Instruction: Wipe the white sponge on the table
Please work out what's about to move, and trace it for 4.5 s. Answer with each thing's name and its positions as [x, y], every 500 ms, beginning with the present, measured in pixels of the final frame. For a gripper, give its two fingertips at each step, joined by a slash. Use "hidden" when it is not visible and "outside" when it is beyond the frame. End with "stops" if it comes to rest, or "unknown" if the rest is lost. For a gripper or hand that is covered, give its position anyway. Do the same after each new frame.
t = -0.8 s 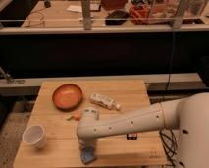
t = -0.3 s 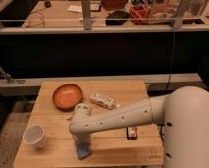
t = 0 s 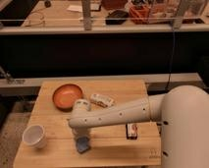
blue-grey sponge: [83, 145] [85, 140] [87, 137] [95, 135] [101, 137] [103, 142] [101, 149] [95, 153] [89, 154] [85, 152]
robot's right gripper: [84, 139]/[83, 139] [86, 132]/[85, 133] [87, 132]/[86, 132] [97, 128]/[96, 128] [104, 128]/[102, 128] [106, 133]/[104, 133] [103, 142]/[102, 142] [95, 147]/[94, 147] [88, 149]/[87, 149] [84, 144]/[83, 144]

